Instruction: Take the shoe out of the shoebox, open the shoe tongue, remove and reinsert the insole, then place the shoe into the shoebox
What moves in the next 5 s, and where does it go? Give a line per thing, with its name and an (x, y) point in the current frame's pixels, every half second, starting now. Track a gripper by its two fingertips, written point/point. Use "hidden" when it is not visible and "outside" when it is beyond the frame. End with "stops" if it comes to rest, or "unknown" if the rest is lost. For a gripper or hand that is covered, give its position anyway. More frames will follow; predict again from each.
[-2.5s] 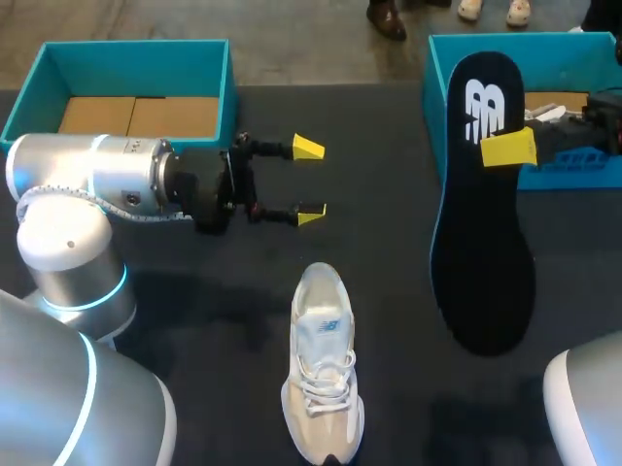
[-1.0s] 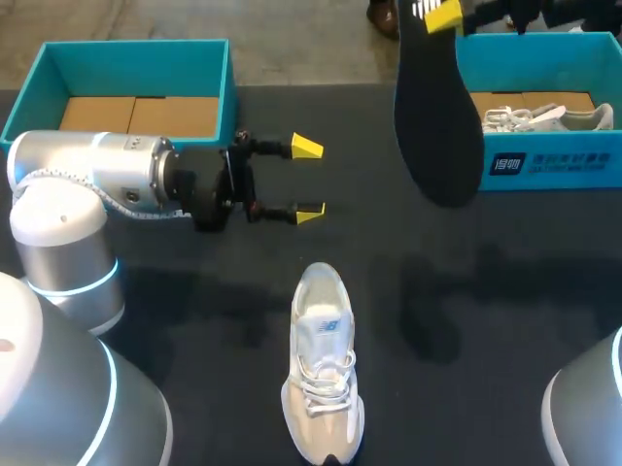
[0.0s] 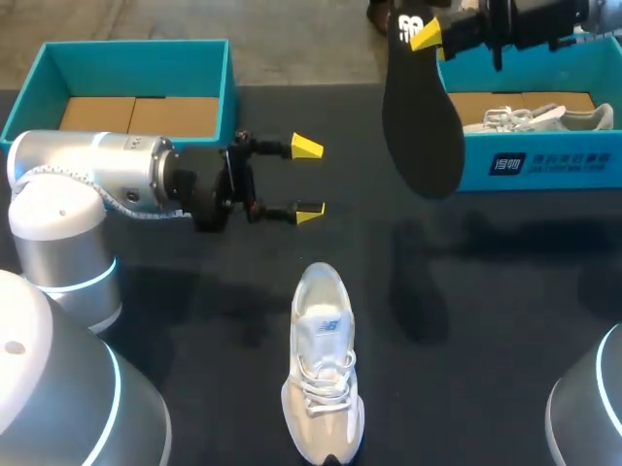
black and blue insole: (421, 101) (415, 117) (391, 136) (391, 136) (391, 136) (391, 137) (393, 135) (385, 139) (362, 155) (331, 180) (305, 186)
robot's left gripper: (322, 155)/(323, 206) (322, 155)/(324, 205) (325, 152)/(327, 199) (335, 140)/(337, 184) (360, 118)/(361, 158) (379, 112)/(379, 135) (391, 119)/(390, 129) (394, 122)/(393, 124) (368, 137)/(368, 140) (327, 169)/(327, 172) (299, 175)/(300, 179)
robot's right gripper: (412, 48)/(412, 50) (404, 64)/(404, 65) (382, 83)/(383, 84) (382, 82)/(382, 84) (382, 82)/(382, 83) (382, 82)/(382, 83) (382, 82)/(382, 83) (381, 76)/(383, 86) (388, 77)/(393, 123) (386, 111)/(390, 159) (386, 114)/(390, 161)

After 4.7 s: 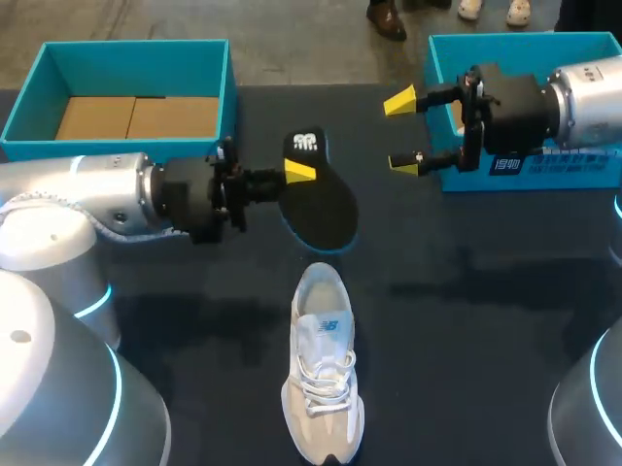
black and blue insole: (317, 192) (296, 182) (284, 164) (276, 142) (275, 152) (276, 167) (287, 191) (301, 208) (305, 207) (309, 206) (311, 206)
robot's left gripper: (314, 176)/(315, 180) (296, 174)/(297, 178) (298, 155)/(298, 159) (284, 152)/(284, 156) (278, 160)/(278, 162) (276, 164)/(276, 164) (293, 183)/(292, 181) (305, 193)/(304, 191) (311, 189)/(311, 186) stops
robot's right gripper: (385, 113)/(389, 160) (386, 114)/(390, 161) (386, 114)/(390, 162) (386, 114)/(391, 162) (387, 114)/(391, 162) (386, 114)/(391, 162) (386, 114)/(391, 162) (386, 114)/(391, 162) (386, 114)/(391, 162) (374, 119)/(391, 161) (348, 110)/(388, 147)

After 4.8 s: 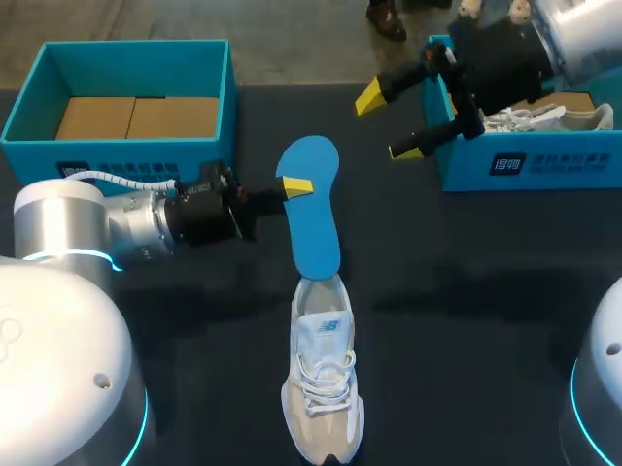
robot's right gripper: (357, 112)/(389, 151) (330, 102)/(381, 133) (299, 109)/(363, 126) (265, 126)/(333, 130) (254, 139)/(324, 133) (237, 138)/(309, 134) (278, 126)/(348, 136) (305, 125)/(365, 149) (319, 133)/(362, 166) (335, 138)/(356, 180) (346, 144)/(350, 189)

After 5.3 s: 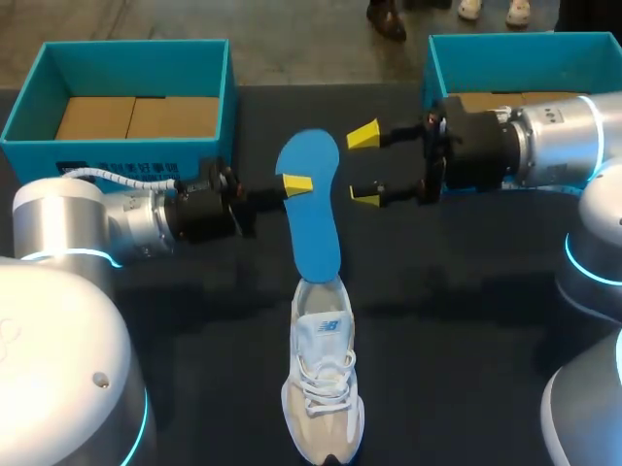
black and blue insole: (311, 204) (292, 178) (285, 154) (290, 142) (287, 143) (281, 158) (280, 168) (283, 168) (287, 167) (291, 164) (293, 164)
robot's left gripper: (312, 186)/(311, 184) (292, 175)/(291, 174) (290, 162)/(290, 162) (292, 159)/(293, 161) (289, 154)/(289, 157) (277, 153)/(278, 157) (281, 162)/(281, 165) (281, 159)/(281, 161) (288, 159)/(288, 161) stops
robot's right gripper: (348, 146)/(350, 191) (352, 146)/(354, 192) (352, 146)/(354, 191) (352, 146)/(354, 191) (351, 145)/(354, 191) (352, 146)/(354, 191) (352, 146)/(354, 191) (351, 146)/(354, 191) (348, 153)/(355, 193) (325, 166)/(338, 198) (317, 167)/(329, 198)

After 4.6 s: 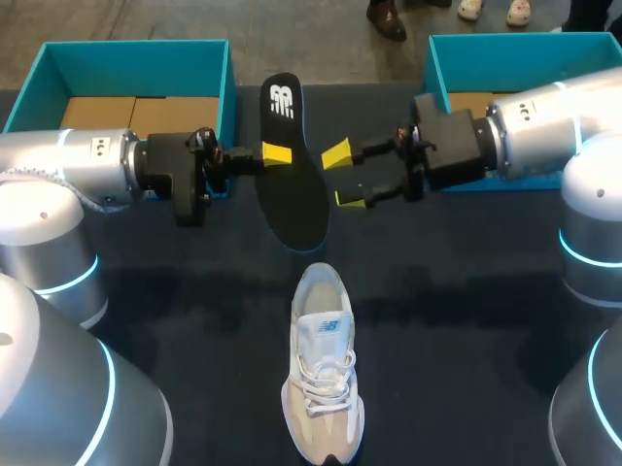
black and blue insole: (292, 164) (293, 164) (298, 163) (297, 166) (297, 166) (298, 166) (298, 168) (300, 163) (308, 163) (322, 164) (337, 164)
robot's left gripper: (290, 158)/(291, 159) (293, 157)/(293, 159) (298, 156)/(299, 158) (297, 158)/(297, 160) (297, 157)/(297, 158) (298, 157)/(298, 159) (298, 160)/(298, 162) (294, 150)/(295, 176) (261, 154)/(254, 197) (259, 155)/(250, 200) (257, 183)/(233, 235)
robot's right gripper: (323, 165)/(336, 198) (313, 169)/(325, 199) (301, 178)/(308, 195) (299, 175)/(304, 187) (295, 179)/(299, 188) (297, 182)/(299, 188) (297, 185)/(298, 186) (298, 180)/(298, 181) (310, 186)/(311, 187) (314, 187)/(314, 187) (339, 192)/(340, 192)

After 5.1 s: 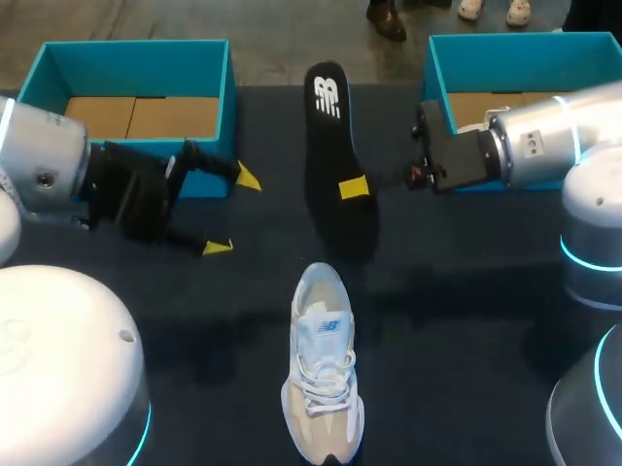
black and blue insole: (339, 164) (330, 172) (332, 174) (329, 187) (328, 191) (325, 200) (318, 205) (311, 210) (313, 214) (317, 217) (317, 219)
robot's left gripper: (256, 188)/(231, 241) (260, 196)/(231, 251) (249, 202)/(224, 259) (262, 214)/(238, 266) (264, 215)/(241, 265) (264, 245)/(242, 295) (263, 253)/(242, 301) (264, 266)/(244, 312) (265, 274)/(246, 319) (271, 277)/(254, 321) (275, 280)/(257, 324)
robot's right gripper: (340, 193)/(341, 193) (333, 201)/(333, 201) (336, 205)/(337, 204) (334, 221)/(334, 220) (333, 221)/(333, 220) (329, 234)/(329, 233) (319, 236)/(319, 235) (312, 242)/(312, 241) (313, 244)/(313, 243) (317, 249)/(317, 248) (317, 251)/(318, 250)

